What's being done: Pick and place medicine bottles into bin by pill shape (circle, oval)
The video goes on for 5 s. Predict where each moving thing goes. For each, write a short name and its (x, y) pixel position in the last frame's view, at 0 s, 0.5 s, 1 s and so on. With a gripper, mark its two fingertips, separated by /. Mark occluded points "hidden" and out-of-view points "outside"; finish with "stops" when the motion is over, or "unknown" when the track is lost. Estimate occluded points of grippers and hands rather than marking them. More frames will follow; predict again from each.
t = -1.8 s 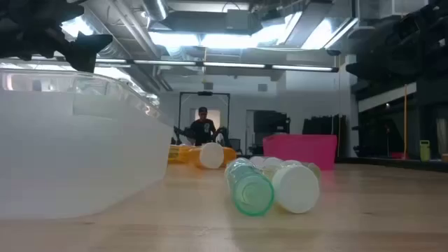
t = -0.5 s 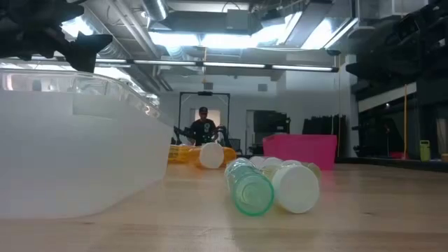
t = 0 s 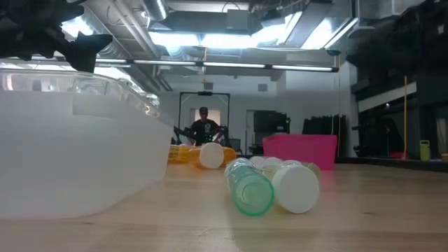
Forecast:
robot's left gripper: (112, 39)/(85, 14) (112, 39)/(85, 14) (112, 39)/(85, 14) (112, 39)/(85, 14) (116, 44)/(95, 20) (118, 15)/outside (123, 34)/(125, 20) (145, 49)/(148, 34) (151, 70)/(157, 62) (164, 79)/(174, 72) (170, 96)/(180, 92)
robot's right gripper: (359, 44)/(345, 55) (372, 9)/(354, 24) outside/(339, 3) (318, 23)/(316, 37) (324, 40)/(322, 53) (316, 40)/(319, 49) (308, 24)/(313, 32) (297, 34)/(299, 48) (275, 34)/(278, 47) (272, 43)/(276, 48) (274, 53)/(278, 61)

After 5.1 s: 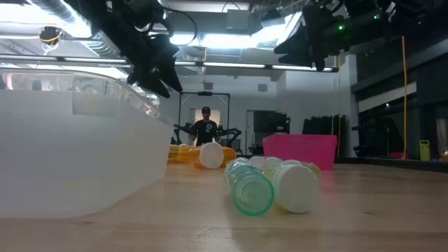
robot's left gripper: (170, 97)/(181, 92) (172, 101)/(180, 98) (178, 115)/(184, 115) (192, 107)/(198, 107) (192, 107)/(198, 107) (194, 106)/(200, 106) (189, 109)/(194, 110) (173, 133)/(178, 136) (175, 136)/(179, 138) (173, 149)/(175, 153) (171, 156)/(173, 161)
robot's right gripper: (273, 51)/(277, 60) (269, 39)/(272, 50) (269, 27)/(270, 40) (269, 36)/(272, 45) (272, 50)/(276, 61) (272, 50)/(276, 61) (272, 51)/(276, 60) (271, 57)/(274, 66) (271, 60)/(275, 69) (272, 64)/(276, 72) (272, 64)/(276, 72)

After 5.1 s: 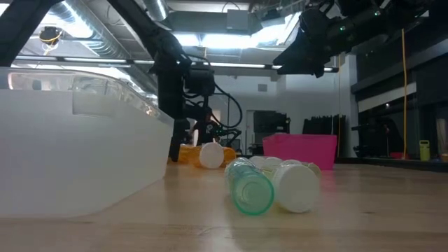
orange pill bottle with white cap: (178, 154) (220, 121) (259, 96) (287, 106) (290, 115) (290, 114) hidden hidden hidden hidden hidden
robot's left gripper: (172, 157)/(173, 160) (201, 130)/(205, 132) (259, 97)/(265, 95) (289, 115)/(297, 113) (293, 118)/(301, 116) (292, 117)/(300, 116) (290, 117)/(302, 116) (288, 119)/(300, 119) (236, 90)/(245, 93) (202, 84)/(211, 87) (195, 120)/(203, 120)
robot's right gripper: (272, 64)/(276, 72) (273, 56)/(280, 64) outside outside outside outside outside outside outside outside outside

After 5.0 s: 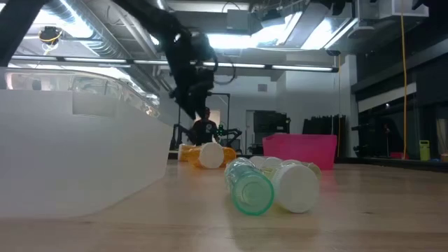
robot's left gripper: (195, 120)/(203, 120) (189, 132)/(197, 133) (188, 139)/(195, 141) (183, 145)/(189, 147) (184, 149)/(190, 151) (187, 149)/(193, 151) (191, 150)/(196, 151) (194, 149)/(199, 151) stops

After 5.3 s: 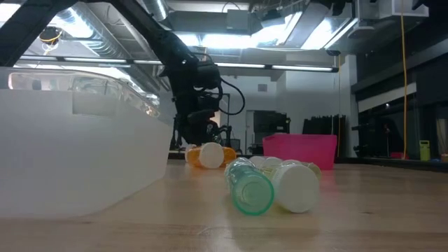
orange pill bottle with white cap: (199, 153) (220, 135) (241, 116) (261, 102) (276, 105) (290, 108) hidden hidden hidden hidden hidden
robot's left gripper: (195, 150)/(201, 151) (195, 155)/(201, 157) (209, 145)/(214, 146) (264, 103)/(270, 99) (275, 116)/(282, 112) (289, 113)/(296, 109) (286, 120)/(294, 117) (279, 103)/(290, 97) (211, 99)/(219, 97) (178, 105)/(178, 104) (186, 122)/(172, 126)

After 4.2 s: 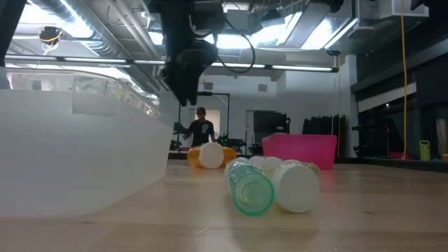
orange pill bottle with white cap: (206, 155) (206, 155) (206, 155) (206, 155) (201, 155) (225, 133) (256, 105) (281, 82) hidden hidden hidden
robot's left gripper: (184, 105)/(192, 105) (182, 113)/(171, 114) (196, 125)/(181, 129) (207, 142)/(190, 149) (207, 156)/(190, 163) (200, 159)/(188, 164) (235, 109)/(233, 113) (288, 89)/(293, 87) (297, 110)/(303, 109) (291, 111)/(302, 111) (253, 94)/(261, 94)

